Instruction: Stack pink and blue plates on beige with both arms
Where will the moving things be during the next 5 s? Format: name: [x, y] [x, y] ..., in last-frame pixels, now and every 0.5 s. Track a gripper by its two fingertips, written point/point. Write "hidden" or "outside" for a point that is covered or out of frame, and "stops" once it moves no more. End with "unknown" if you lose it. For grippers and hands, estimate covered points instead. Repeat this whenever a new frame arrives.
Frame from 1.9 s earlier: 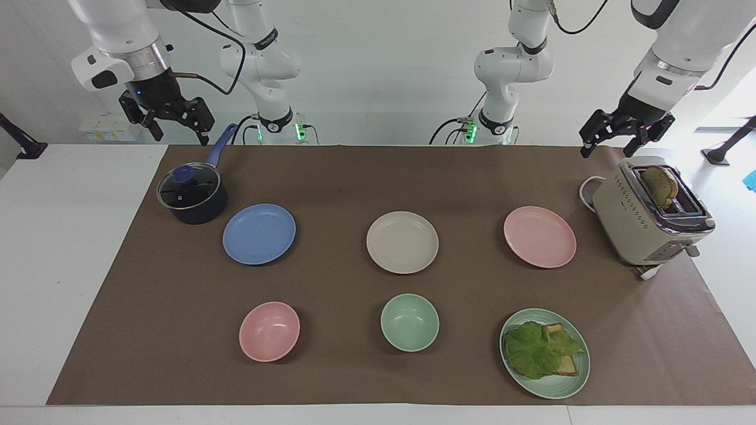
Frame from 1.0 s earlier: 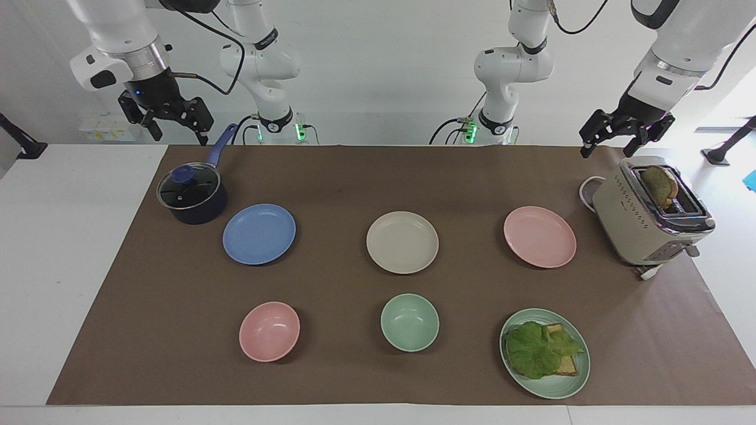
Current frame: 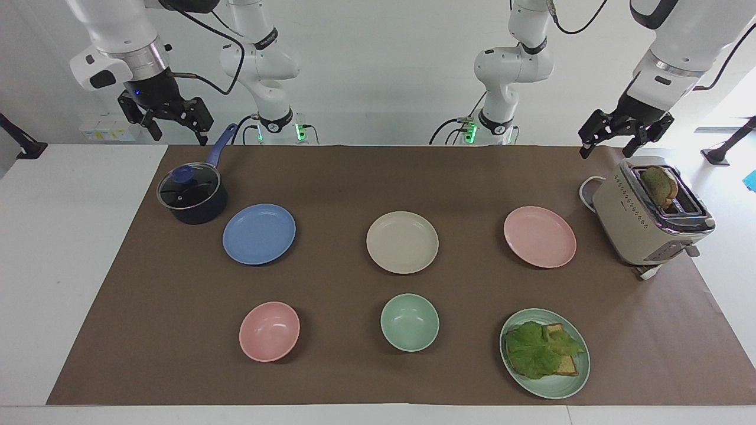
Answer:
pink plate: [540, 236] [540, 236] [540, 236] [540, 236] [539, 235] [519, 214] [475, 207] [411, 219] [406, 232] [403, 241] [403, 241]
robot's left gripper: [586, 155]/[625, 154] [575, 205]/[608, 200] [554, 231]/[582, 225] [558, 233]/[572, 228] [568, 221]/[570, 221] [552, 199]/[554, 198] [477, 198]/[478, 198] [438, 217]/[440, 217] [437, 228]/[440, 227] [436, 223]/[460, 220] [536, 188]/[570, 183]

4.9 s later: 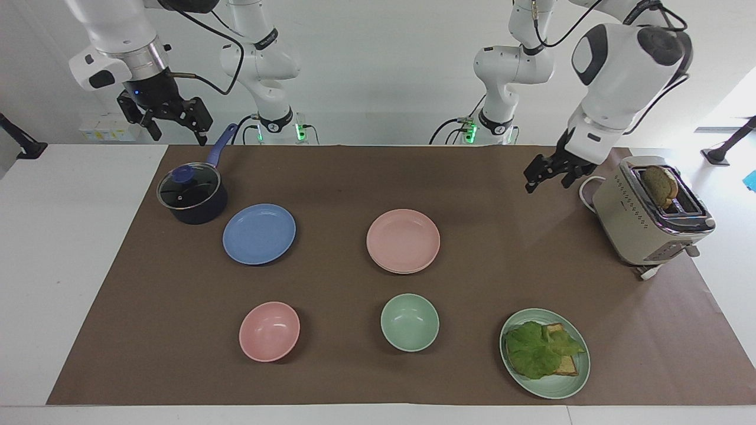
blue plate: [259, 234] [259, 234] [259, 234] [259, 234] [259, 234] [259, 234] [263, 235] [278, 226] [330, 225] [379, 233] [399, 236]
robot's left gripper: [527, 192]/[559, 187] [594, 156]/[634, 157] [595, 145]/[637, 146] stops
robot's right gripper: [159, 137]/[202, 142] [158, 138]/[201, 143] [164, 167]/[205, 170] [191, 210]/[226, 211] [201, 227]/[233, 226] [220, 233]/[241, 231] [230, 234]/[232, 234] [234, 227]/[235, 227] [294, 225]/[295, 225] [343, 231]/[344, 231] [363, 232]/[364, 232]

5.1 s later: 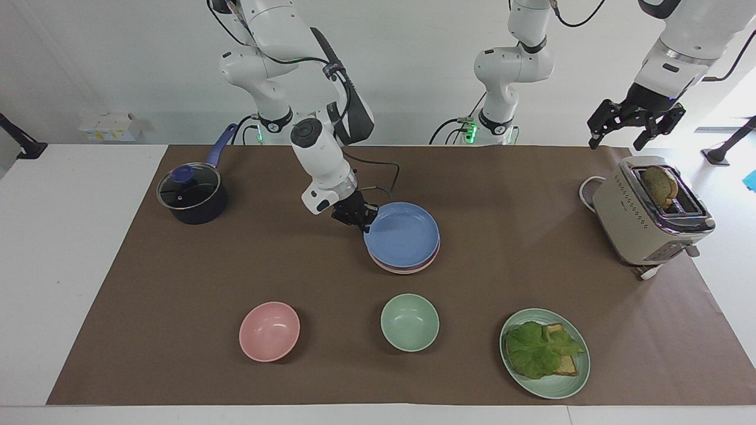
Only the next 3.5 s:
robot's right gripper: [365, 231]/[366, 231] [367, 230]/[368, 230] [367, 229]/[368, 229] [359, 230]/[375, 229] [307, 226]/[339, 226] [232, 199]/[267, 202] [168, 158]/[206, 165] [161, 140]/[201, 147]

